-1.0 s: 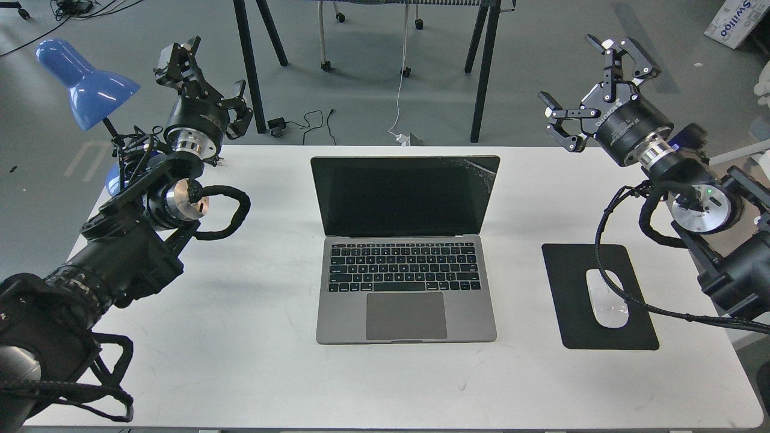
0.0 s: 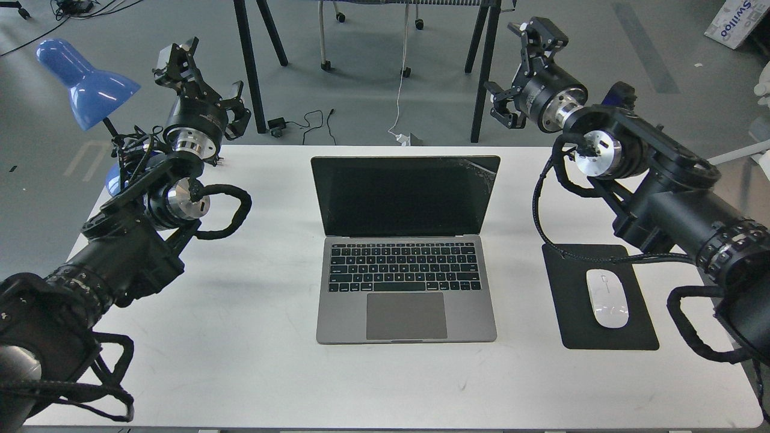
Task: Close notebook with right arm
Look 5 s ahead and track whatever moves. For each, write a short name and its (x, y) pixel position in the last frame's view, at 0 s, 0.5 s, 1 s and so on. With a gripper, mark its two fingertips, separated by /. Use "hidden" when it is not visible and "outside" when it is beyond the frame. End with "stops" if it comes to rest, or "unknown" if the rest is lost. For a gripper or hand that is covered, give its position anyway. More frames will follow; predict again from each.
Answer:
gray laptop: (405, 249) (405, 249) (405, 249) (405, 251) (405, 259) (405, 280) (405, 286) stops
robot's right gripper: (508, 27)/(486, 80) (480, 41)/(468, 92) (470, 58)/(465, 108) (447, 78)/(450, 126) (412, 101)/(420, 148) (393, 148)/(410, 191) (390, 197)/(414, 233) (386, 236)/(415, 267) (389, 270)/(421, 296) (383, 220)/(410, 252) (506, 19)/(487, 75)

